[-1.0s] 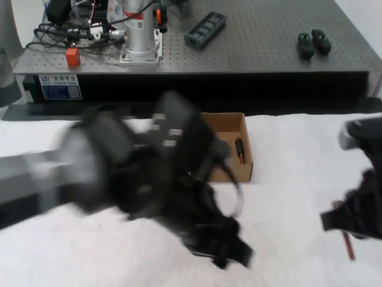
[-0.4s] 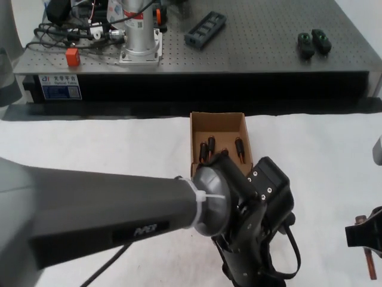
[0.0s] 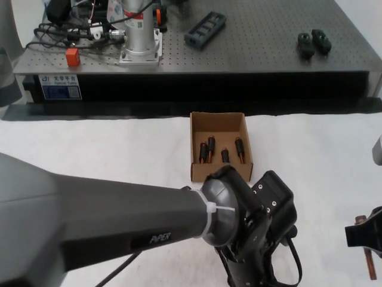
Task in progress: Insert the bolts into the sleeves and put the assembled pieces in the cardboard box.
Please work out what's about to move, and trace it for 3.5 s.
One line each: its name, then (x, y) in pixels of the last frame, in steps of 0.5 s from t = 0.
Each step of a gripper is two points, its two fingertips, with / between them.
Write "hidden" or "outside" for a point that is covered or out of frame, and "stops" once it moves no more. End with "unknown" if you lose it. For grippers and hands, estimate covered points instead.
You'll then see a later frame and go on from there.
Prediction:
copper-colored bolt: (366, 246) (326, 204) (300, 176) (277, 150) (266, 148) (239, 131) (223, 127) (223, 141)
black sleeve: hidden hidden hidden (260, 188) (259, 187) (237, 146) (223, 126) (223, 138)
left gripper: outside (254, 214)/(251, 225) (258, 203)/(258, 213) (264, 190)/(266, 199) (266, 183)/(269, 192) (238, 141)/(245, 149) (218, 123)/(229, 128) (214, 137)/(230, 139)
right gripper: (362, 227)/(358, 236) (322, 187)/(320, 194) (298, 158)/(295, 164) (276, 131)/(273, 138) (264, 133)/(259, 138) (289, 152)/(284, 157) (319, 201)/(316, 207) (327, 234)/(324, 239)

